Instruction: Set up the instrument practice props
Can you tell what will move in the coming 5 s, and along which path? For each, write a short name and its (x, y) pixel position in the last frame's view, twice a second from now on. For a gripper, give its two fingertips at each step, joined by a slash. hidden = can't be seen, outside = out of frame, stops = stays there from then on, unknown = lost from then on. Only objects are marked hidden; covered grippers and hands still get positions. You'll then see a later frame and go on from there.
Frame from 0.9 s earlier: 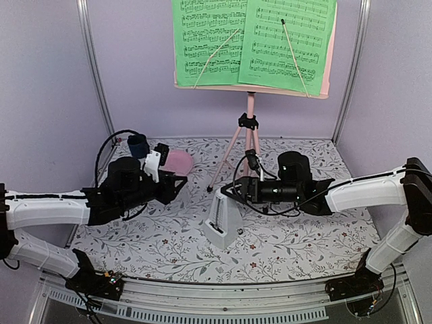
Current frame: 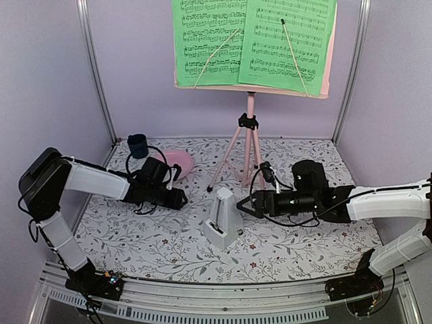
white metronome: (223, 220) (223, 220) (220, 218) (215, 214) (220, 212) (224, 211) stops
robot's left gripper: (174, 199)/(186, 201) (179, 196)/(187, 199) (192, 207)/(199, 210) (197, 216)/(203, 219) (203, 220)/(209, 223) (203, 215)/(209, 218) stops
robot's right gripper: (238, 206)/(253, 206) (244, 224)/(251, 223) (237, 224)/(243, 223) (230, 213)/(236, 213) (235, 206)/(245, 205) (231, 210)/(245, 204) (223, 201)/(237, 197) (230, 200)/(242, 197) (221, 202)/(237, 197) stops

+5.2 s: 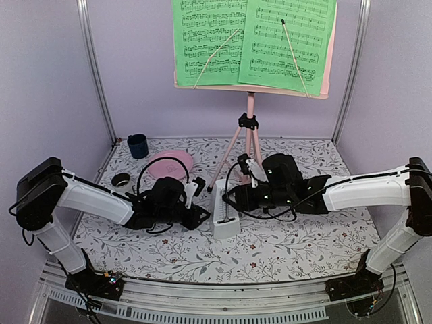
robot's left gripper: (204, 212)/(210, 216) (204, 212)/(210, 215) (205, 211)/(211, 214) (204, 211)/(211, 214) (204, 211)/(211, 214) (204, 210)/(211, 213) (204, 209)/(211, 213) (199, 204)/(205, 207) (144, 161)/(152, 161) (133, 141)/(153, 140) (124, 163)/(141, 156)
robot's right gripper: (223, 198)/(236, 195) (231, 198)/(239, 196) (226, 201)/(242, 197) (227, 200)/(244, 196) (216, 198)/(235, 191) (222, 196)/(237, 191) (242, 191)/(257, 188) (274, 186)/(288, 185) (299, 160)/(321, 160) (312, 137)/(332, 141) (319, 155)/(334, 164)

